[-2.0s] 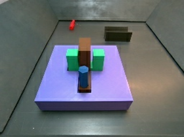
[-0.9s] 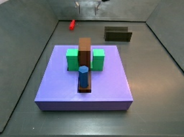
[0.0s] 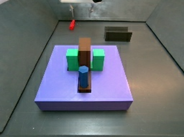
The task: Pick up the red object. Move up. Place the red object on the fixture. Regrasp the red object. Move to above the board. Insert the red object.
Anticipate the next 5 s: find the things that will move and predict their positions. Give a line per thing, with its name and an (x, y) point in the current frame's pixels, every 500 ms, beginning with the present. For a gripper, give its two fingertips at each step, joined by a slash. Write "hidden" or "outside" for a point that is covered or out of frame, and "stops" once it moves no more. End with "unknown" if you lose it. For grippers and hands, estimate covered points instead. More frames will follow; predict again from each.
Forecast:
gripper: (89, 16)/(74, 16) (85, 17)/(70, 17) (83, 20)/(68, 19) (80, 24)/(66, 23) (80, 25)/(66, 25) (80, 26)/(65, 26) (79, 25)/(65, 25) (79, 25)/(64, 25) (79, 26)/(64, 25) (78, 27)/(64, 26) (79, 28)/(65, 27)

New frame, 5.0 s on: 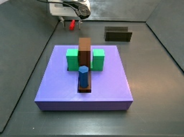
red peg: (72, 25) (72, 25) (72, 24) (71, 23) (70, 23) (69, 17) (76, 6) hidden hidden (101, 0) (106, 4)
gripper: (79, 28)/(65, 27) (75, 28)/(69, 28) (74, 27)/(68, 27) (74, 26)/(67, 26) (73, 28)/(67, 27) (73, 19)/(66, 19) (80, 8)/(73, 8) outside outside outside (111, 5)/(102, 6)

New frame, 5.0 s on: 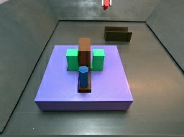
red peg: (106, 4) (114, 10) (118, 17) (121, 20) (121, 24) (121, 28) stops
gripper: (111, 5)/(102, 6) (119, 10)/(110, 11) (124, 17)/(115, 18) (127, 20)/(118, 21) (127, 22)/(118, 24) (126, 27)/(118, 29) (126, 29)/(118, 30) (132, 22)/(114, 26) (136, 9)/(115, 13) (139, 13)/(117, 16) (139, 17)/(117, 17)

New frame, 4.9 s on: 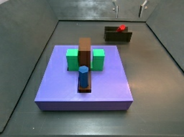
red peg: (121, 29) (121, 29) (121, 29) (121, 29) (121, 29) (121, 29) (121, 29) (121, 29) (121, 29) (121, 29) (127, 6)
gripper: (140, 16)/(117, 17) (141, 21)/(120, 21) (136, 24)/(117, 23) (133, 24)/(115, 25) (132, 25)/(113, 27) (131, 25)/(113, 28) (131, 27)/(113, 29) (126, 28)/(118, 29) (126, 28)/(117, 29) (126, 28)/(118, 29) (132, 6)/(122, 6)

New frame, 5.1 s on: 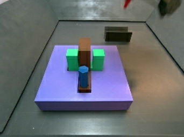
red peg: (128, 0) hidden hidden hidden hidden (102, 7) (100, 13) (98, 23) (94, 26) (91, 27) (89, 30)
gripper: outside outside outside outside outside outside (108, 11)/(96, 11) (105, 19)/(92, 18) (101, 22)/(89, 20) (96, 26)/(84, 23) (94, 29)/(83, 26)

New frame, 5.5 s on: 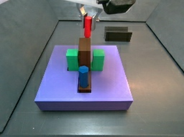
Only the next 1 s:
red peg: (87, 32) (87, 35) (87, 38)
gripper: (94, 29)/(83, 26) (94, 32)/(83, 29) (92, 34)/(81, 31)

